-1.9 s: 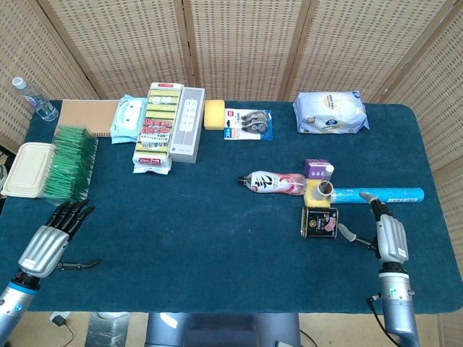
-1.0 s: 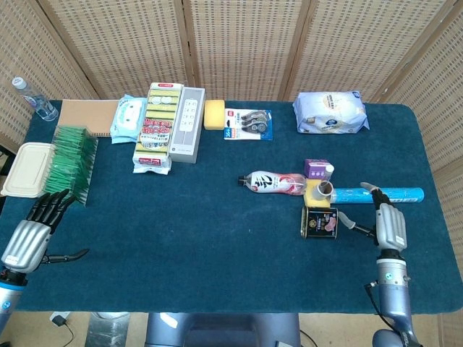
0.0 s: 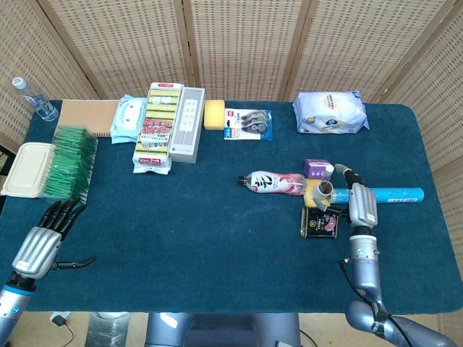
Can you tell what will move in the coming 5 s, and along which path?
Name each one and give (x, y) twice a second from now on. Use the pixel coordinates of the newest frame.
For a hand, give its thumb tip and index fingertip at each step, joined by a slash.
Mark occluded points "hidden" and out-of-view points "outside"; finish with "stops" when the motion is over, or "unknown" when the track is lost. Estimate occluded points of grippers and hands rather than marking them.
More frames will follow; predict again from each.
clear test tube with white cap: (324, 184) (323, 185) (323, 186) (323, 190) (323, 194) (319, 192) (318, 190) (318, 187) (318, 183) (318, 181) (318, 179)
left robot hand: (96, 258)/(86, 205) (92, 253)/(80, 202) (91, 253)/(79, 202) (91, 253)/(79, 202) (91, 252)/(80, 202) (90, 252)/(78, 201) (90, 252)/(77, 201) (89, 251)/(77, 200) stops
right robot hand: (315, 199)/(335, 166) (308, 198)/(325, 167) (313, 192)/(322, 173) (314, 191)/(321, 175) (315, 189)/(320, 179) (313, 186)/(317, 178) (310, 182)/(315, 174) (311, 179)/(315, 171) (309, 174)/(313, 167) (304, 165)/(310, 164) (303, 161)/(310, 162)

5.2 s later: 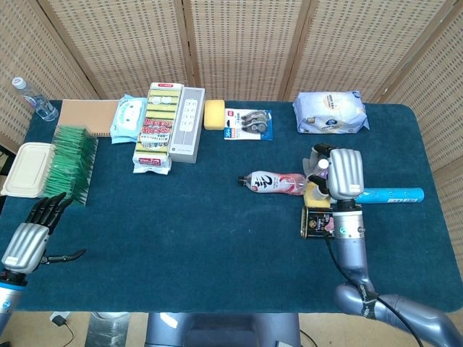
clear test tube with white cap: (318, 178) (306, 202) (318, 207) (328, 207) (335, 201) (336, 198) (323, 206) (315, 197) (317, 174) (327, 169) (330, 173)
right robot hand: (304, 160)/(311, 162) (295, 189)/(303, 189) (304, 192)/(314, 193) (316, 192)/(324, 193) (323, 188)/(331, 189) (324, 185)/(332, 186) (310, 193)/(317, 196) (302, 185)/(310, 187) (305, 161)/(313, 164) (316, 155)/(324, 158) (319, 158)/(327, 161)

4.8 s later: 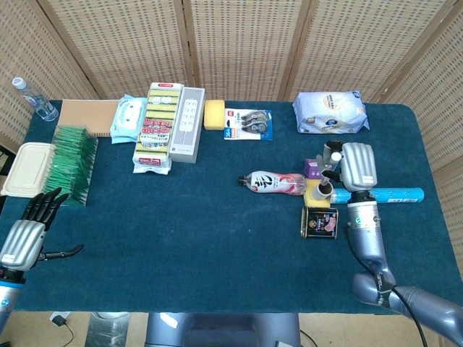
clear test tube with white cap: (329, 171) (331, 174) (331, 175) (330, 176) (329, 179) (328, 182) stops
left robot hand: (84, 246)/(69, 194) (84, 246)/(70, 194) (87, 247)/(74, 196) (90, 249)/(77, 198) stops
right robot hand: (318, 156)/(326, 159) (321, 161)/(328, 162) (321, 162)/(328, 163) (320, 164)/(327, 166) (319, 166)/(326, 168) (319, 170)/(326, 171) (316, 175)/(323, 175) (315, 175)/(321, 174) (315, 178)/(320, 171) (316, 181)/(319, 160) (323, 178)/(327, 150)

